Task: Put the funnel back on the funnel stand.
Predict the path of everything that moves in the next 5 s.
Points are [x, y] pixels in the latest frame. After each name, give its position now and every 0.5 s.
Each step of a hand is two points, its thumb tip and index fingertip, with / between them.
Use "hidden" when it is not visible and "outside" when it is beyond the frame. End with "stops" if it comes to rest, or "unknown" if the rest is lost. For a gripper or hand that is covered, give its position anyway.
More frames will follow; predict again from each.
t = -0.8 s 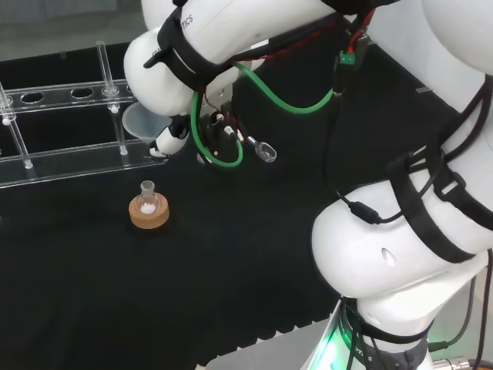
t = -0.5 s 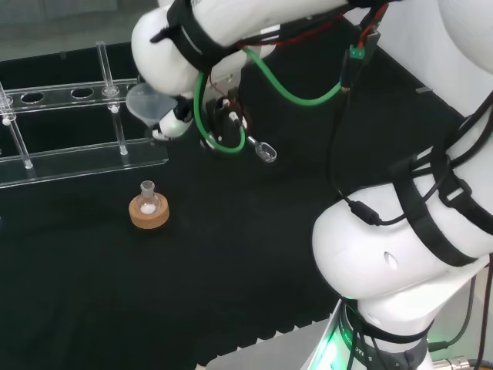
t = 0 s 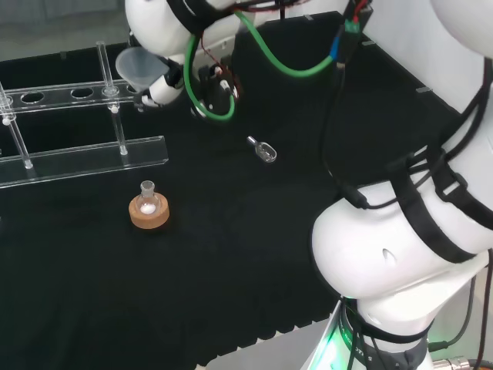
translucent plastic funnel: [141, 73] [136, 49] [137, 49] [139, 50] [139, 51] [138, 51] [136, 51] [132, 50] [129, 56] [128, 62] [128, 64]
five-fingered robot hand: [140, 103]/[143, 90] [133, 75]/[139, 63] [137, 75]/[140, 62] [140, 75]/[140, 61] [141, 75]/[140, 61] [139, 75]/[138, 61] [138, 75]/[136, 61] [133, 73]/[133, 60] [130, 79]/[130, 65] [129, 83]/[129, 69] [131, 85]/[130, 71]

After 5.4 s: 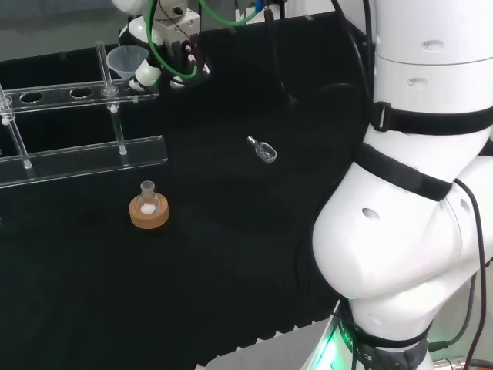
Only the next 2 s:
translucent plastic funnel: [129, 66] [132, 68] [135, 69] [136, 70] [134, 76]
five-fingered robot hand: [132, 86]/[130, 72] [133, 87]/[133, 73] [133, 87]/[136, 74] [135, 86]/[132, 63] [134, 85]/[126, 50]

